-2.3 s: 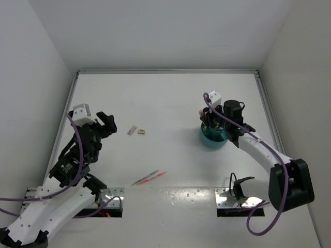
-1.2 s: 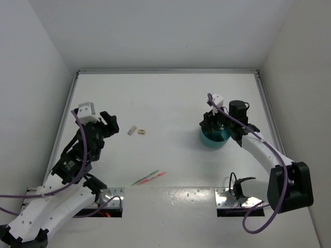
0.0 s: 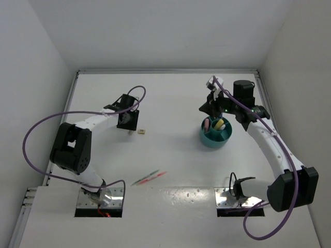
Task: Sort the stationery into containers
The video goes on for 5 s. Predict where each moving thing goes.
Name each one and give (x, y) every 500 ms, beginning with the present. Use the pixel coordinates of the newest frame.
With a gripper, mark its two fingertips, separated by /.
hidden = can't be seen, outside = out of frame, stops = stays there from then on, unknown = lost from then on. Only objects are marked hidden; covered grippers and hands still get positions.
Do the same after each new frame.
grey-white eraser: (132, 130) (132, 130) (132, 130) (134, 123) (152, 115) (194, 127) (210, 126) hidden hidden hidden hidden
robot's left gripper: (126, 127)/(133, 129) (129, 128)/(135, 129) (130, 126)/(135, 127) (132, 125)/(135, 126) (157, 95)/(160, 95) (196, 120)/(198, 121) (208, 120)/(211, 121) (211, 119)/(214, 120) (213, 123)/(216, 124) (212, 126)/(214, 127) (208, 127)/(215, 129)
robot's right gripper: (199, 108)/(199, 108) (199, 110)/(199, 110) (200, 110)/(200, 110) (200, 110)/(200, 110) (207, 104)/(207, 104) (241, 90)/(241, 90) (245, 91)/(245, 91) stops

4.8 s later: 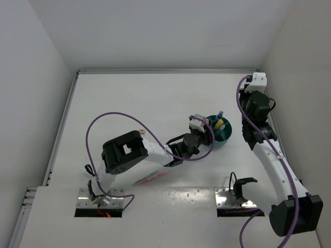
small yellow eraser: (141, 132) (141, 132) hidden (141, 132) (141, 132) (142, 132) (143, 131) (145, 130) (149, 126) hidden hidden
robot's left gripper: (209, 127)/(215, 129) (205, 124)/(207, 125) (137, 122)/(152, 113) (135, 135)/(142, 127) (140, 131)/(144, 125) (137, 133)/(142, 127) (138, 131)/(142, 125) (139, 130)/(141, 127) (159, 117)/(162, 116) (194, 124)/(198, 124) (207, 127)/(210, 126)
robot's right gripper: (247, 90)/(247, 90) (239, 90)/(252, 90) (210, 110)/(222, 102) (211, 109)/(217, 105) (212, 109)/(217, 105) (212, 109)/(218, 104) (212, 108)/(218, 104) (213, 108)/(219, 104) (214, 107)/(219, 104) (227, 99)/(227, 98) (233, 95)/(234, 95)

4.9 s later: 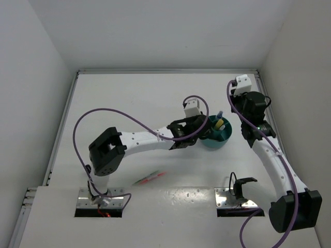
robot's left gripper: (202, 125)/(206, 124) (208, 128)/(211, 127) (209, 130)/(213, 129) (209, 130)/(213, 129) (207, 132)/(213, 130) (198, 125)/(205, 123) (123, 114)/(135, 114) (101, 120)/(120, 119) (93, 122)/(113, 119) (88, 123)/(107, 119) (88, 123)/(107, 119)
robot's right gripper: (233, 96)/(233, 96) (234, 94)/(235, 94) (234, 95)/(235, 95) (234, 95)/(235, 94) (234, 95)/(235, 94) (224, 97)/(239, 93) (188, 127)/(189, 120) (163, 161)/(162, 159) (157, 162)/(157, 161) (150, 171)/(150, 170) (151, 178)/(150, 177)

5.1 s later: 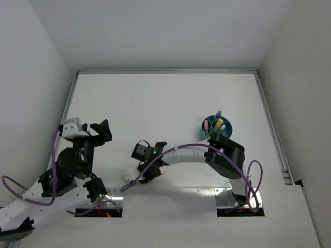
red pen: (152, 178) (152, 178) (152, 178) (152, 178) (157, 174) hidden hidden hidden (233, 113) (232, 116) (229, 119)
robot's right gripper: (151, 179)/(150, 177) (150, 178)/(149, 176) (151, 180)/(149, 177) (151, 181)/(150, 180) (157, 176)/(156, 175) (159, 144)/(159, 143) (207, 87)/(208, 87) (237, 102)/(237, 102) (235, 107)/(235, 107) (232, 112)/(233, 112) (229, 115)/(231, 116)

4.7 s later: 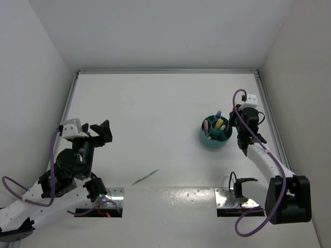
red pen: (231, 118) (229, 119) hidden (228, 125) stops
robot's left gripper: (89, 123)/(108, 120) (89, 123)/(108, 120) (90, 123)/(109, 120) (97, 121)/(101, 121) (77, 127)/(94, 120) (77, 127)/(93, 120) (77, 127)/(93, 120) (77, 127)/(93, 120) (76, 127)/(93, 120) (75, 128)/(91, 121) (83, 125)/(100, 120)
robot's right gripper: (232, 113)/(232, 113) (228, 117)/(231, 117) (229, 105)/(238, 105) (174, 131)/(174, 129) (155, 168)/(153, 163) (146, 174)/(144, 170) (146, 177)/(144, 174) (145, 178)/(143, 174) (144, 176)/(144, 176) (154, 133)/(154, 133) (204, 83)/(204, 83)

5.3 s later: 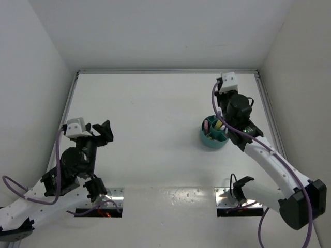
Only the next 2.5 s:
robot's left gripper: (91, 123)/(109, 120) (100, 121)/(118, 121) stops
robot's right gripper: (222, 87)/(223, 87) (234, 105)/(234, 105) (229, 111)/(229, 111) (228, 117)/(229, 117) (227, 120)/(229, 120) (223, 116)/(237, 116)

